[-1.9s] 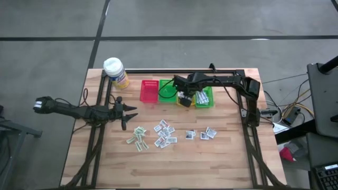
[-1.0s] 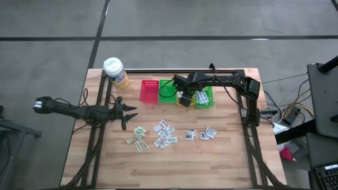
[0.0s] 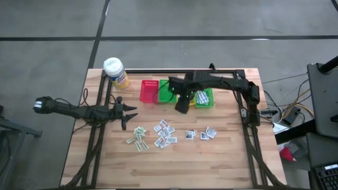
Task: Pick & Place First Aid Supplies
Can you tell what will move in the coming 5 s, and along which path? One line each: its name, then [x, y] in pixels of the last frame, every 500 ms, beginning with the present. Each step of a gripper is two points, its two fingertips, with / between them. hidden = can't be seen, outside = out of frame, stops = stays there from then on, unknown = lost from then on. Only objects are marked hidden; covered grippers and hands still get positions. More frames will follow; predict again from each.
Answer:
robot's right gripper: [183, 102]/[184, 98] [184, 125]/[185, 121] [185, 132]/[188, 128] [187, 135]/[192, 132] [185, 135]/[190, 133] [184, 135]/[189, 134] [184, 135]/[189, 134] [185, 135]/[189, 134] [186, 135]/[189, 134] stops

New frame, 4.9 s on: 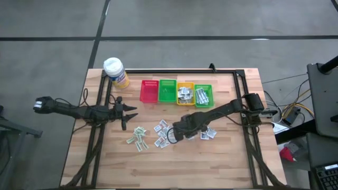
small white and blue packet: [191, 136] [190, 136] hidden hidden hidden [188, 94] [187, 95] stops
robot's right gripper: [187, 134]/[187, 134] [187, 135]/[187, 135] [187, 128]/[187, 128] [187, 112]/[187, 112] [185, 90]/[185, 90] [189, 81]/[189, 81] [186, 84]/[186, 84] [184, 90]/[184, 90] [184, 91]/[184, 91] [182, 93]/[184, 92] [180, 98]/[183, 95]

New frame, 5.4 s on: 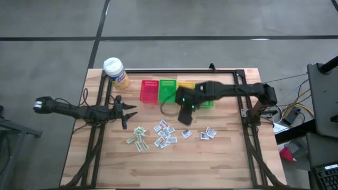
robot's right gripper: [181, 114]/[182, 110] [185, 133]/[184, 129] [187, 132]/[185, 128] [185, 133]/[183, 129] [186, 135]/[184, 130] [186, 134]/[186, 132] [186, 129]/[186, 129] [187, 123]/[187, 123] [186, 115]/[186, 115] [189, 87]/[189, 87] [188, 84]/[188, 84]

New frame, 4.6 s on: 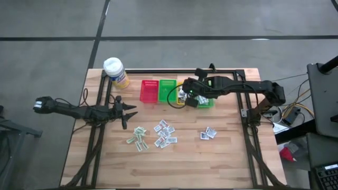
robot's right gripper: [189, 86]/[189, 86] [187, 86]/[187, 86] [185, 90]/[185, 90] [184, 95]/[184, 95] [185, 95]/[185, 94] [193, 98]/[193, 94] [196, 107]/[198, 103] [198, 125]/[198, 119] [200, 137]/[199, 131] [202, 138]/[201, 133] [202, 138]/[201, 133]

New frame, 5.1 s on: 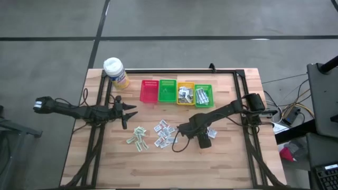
small white and blue packet: [210, 131] [206, 130] [203, 130] [203, 130] [203, 131] [200, 130] [197, 129] [193, 127] stops
small white and blue packet: [212, 134] [209, 134] [206, 135] stops
robot's right gripper: [203, 137]/[201, 133] [199, 136]/[198, 133] [195, 133]/[194, 130] [195, 133]/[194, 130] [196, 132]/[195, 130] [195, 130]/[195, 130] [189, 123]/[189, 123] [177, 105]/[177, 105] [183, 76]/[183, 76] [186, 82]/[186, 82] [187, 87]/[187, 87]

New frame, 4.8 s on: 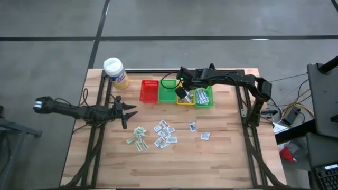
robot's right gripper: [185, 85]/[185, 85] [187, 91]/[187, 91] [186, 92]/[186, 92] [185, 92]/[185, 92] [183, 93]/[186, 91] [181, 102]/[184, 99] [187, 122]/[190, 119] [190, 124]/[193, 121] [195, 126]/[199, 122] [193, 127]/[197, 124] [196, 127]/[199, 126]

